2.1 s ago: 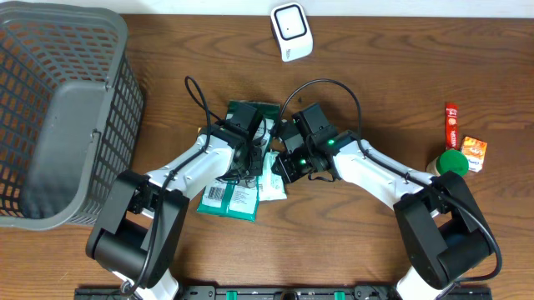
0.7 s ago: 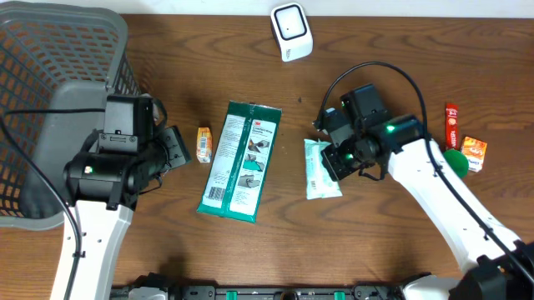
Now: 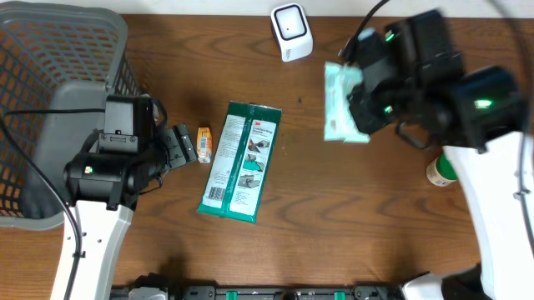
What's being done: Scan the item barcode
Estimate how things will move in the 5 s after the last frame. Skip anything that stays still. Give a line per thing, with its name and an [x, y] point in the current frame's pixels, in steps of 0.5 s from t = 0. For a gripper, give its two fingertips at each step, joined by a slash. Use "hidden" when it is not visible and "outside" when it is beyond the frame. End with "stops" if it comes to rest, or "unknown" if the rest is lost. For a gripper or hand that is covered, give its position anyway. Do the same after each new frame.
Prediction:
pale mint wipes packet: [346, 103] [340, 68] [320, 42] [302, 21] [300, 72] [300, 72] [300, 73] [288, 49] [269, 10] [287, 4] [348, 47]
robot's right gripper: [351, 99]/[351, 99] [341, 64]/[341, 64] [312, 42]/[312, 42] [291, 3]/[291, 3] [293, 13]/[293, 12] [314, 76]/[333, 65] [302, 69]/[325, 57] [312, 77]/[312, 77] [284, 5]/[284, 5] [299, 14]/[299, 14] [342, 28]/[342, 28]

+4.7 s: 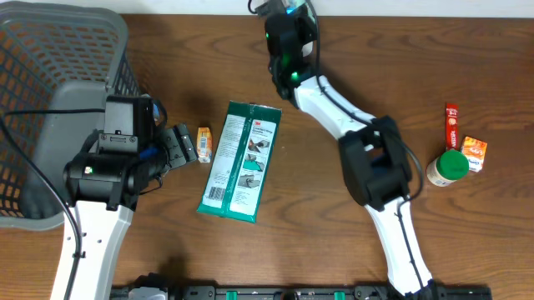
pale mint wipes packet: [295, 5] [374, 68] [429, 120] [437, 125] hidden [440, 123] stops
large green 3M package: [240, 162] [240, 162] [240, 162] [240, 162] [240, 162] [240, 162] [240, 162] [244, 162] [244, 168] [255, 173] [290, 145]
red stick sachet: [451, 130] [451, 130] [453, 130] [462, 133] stops
robot's left gripper: [148, 156]/[185, 141] [148, 156]/[185, 141] [148, 156]/[185, 141] [148, 156]/[185, 141] [150, 151]/[184, 136] [184, 179]/[186, 179] [198, 188]/[199, 188] [213, 189]/[214, 189] [215, 189]/[216, 189] [216, 188]/[217, 188] [209, 164]/[211, 164]
robot's right gripper: [305, 8]/[305, 8] [381, 59]/[381, 59] [435, 113]/[469, 117] [407, 99]/[434, 116] [334, 132]/[360, 141] [282, 148]/[309, 149] [257, 158]/[287, 158] [239, 166]/[267, 165] [240, 177]/[260, 177] [251, 188]/[251, 188] [293, 159]/[293, 159]

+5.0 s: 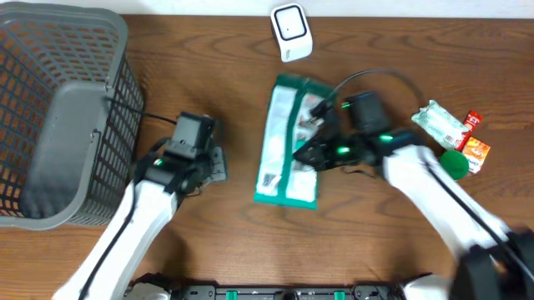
large green 3M package: [294, 141] [359, 73] hidden [274, 8] [279, 7] [326, 22] [418, 74] [439, 135] [428, 139] stops
robot's left gripper: [206, 163]/[209, 162] [158, 159]/[192, 147] [157, 159]/[191, 147] [157, 159]/[191, 147] [157, 159]/[191, 146] [157, 159]/[191, 147] [156, 159]/[191, 147] [157, 159]/[191, 147] [157, 159]/[191, 147] [157, 159]/[191, 146] [177, 162]/[203, 152]
robot's right gripper: [298, 156]/[298, 156] [353, 93]/[353, 93] [307, 25]/[307, 25] [283, 8]/[283, 8] [278, 8]/[278, 8] [322, 22]/[322, 22] [417, 91]/[417, 91] [429, 137]/[460, 143] [405, 131]/[444, 144] [356, 129]/[390, 138] [313, 138]/[348, 135]

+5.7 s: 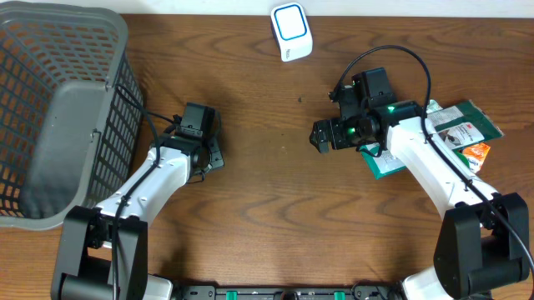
small orange tissue pack: hidden hidden hidden [208, 127] [233, 118] [264, 107] [272, 104] [276, 102] [272, 100] [269, 126] [269, 172]
robot's left gripper: [193, 163]/[211, 156] [197, 166]/[208, 162] [193, 177]/[199, 175] [199, 172]/[205, 171] [208, 148]/[214, 147] [261, 135]/[264, 134] [271, 131]/[274, 130] [272, 130]/[274, 129] [272, 130]/[274, 129] [272, 130]/[274, 129] [231, 141]/[246, 138]
robot's right gripper: [312, 139]/[346, 134] [312, 139]/[346, 134] [313, 139]/[347, 134] [318, 140]/[353, 136] [334, 137]/[368, 137] [304, 136]/[304, 129] [296, 119]/[292, 109] [278, 115]/[277, 107] [277, 109]/[277, 102] [274, 107]/[276, 99] [278, 135]/[292, 134]

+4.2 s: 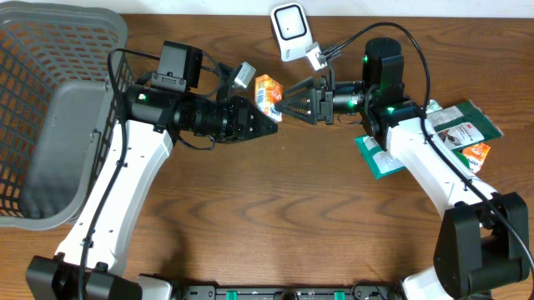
small orange tissue pack: [269, 98] [269, 145] [269, 172] [268, 172] [269, 174] [273, 187] [271, 193] stops
robot's left gripper: [272, 130]/[274, 129] [268, 132]/[271, 131] [208, 141]/[227, 137] [208, 163]/[209, 162] [218, 186]/[220, 186] [220, 192]/[221, 192] [230, 203]/[232, 202] [236, 225]/[238, 225] [250, 226]/[252, 225] [253, 201]/[256, 200] [254, 188]/[257, 186]
robot's right gripper: [276, 106]/[277, 99] [273, 112]/[276, 105] [279, 150]/[299, 146] [268, 168]/[283, 161] [271, 160]/[277, 157] [280, 185]/[286, 184] [284, 168]/[301, 168] [289, 156]/[305, 155] [286, 158]/[302, 157] [279, 167]/[296, 164] [269, 187]/[285, 183]

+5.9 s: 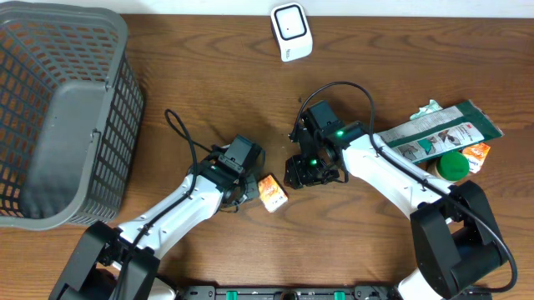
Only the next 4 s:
small orange tissue pack: [272, 193] [272, 193] [272, 193] [273, 191] [275, 188] [277, 184] [288, 156] [300, 122] [310, 94]
robot's left gripper: [238, 191]/[241, 190] [247, 207]/[251, 205] [261, 201]/[265, 200] [256, 196]/[261, 194] [256, 195]/[259, 194] [233, 177]/[253, 171] [176, 183]/[196, 170] [164, 182]/[191, 163] [164, 182]/[191, 163]
robot's right gripper: [286, 183]/[304, 181] [287, 183]/[304, 180] [282, 193]/[299, 189] [274, 199]/[288, 195] [275, 199]/[280, 198] [284, 195]/[284, 195] [310, 166]/[310, 166] [318, 134]/[318, 134] [328, 93]/[328, 93]

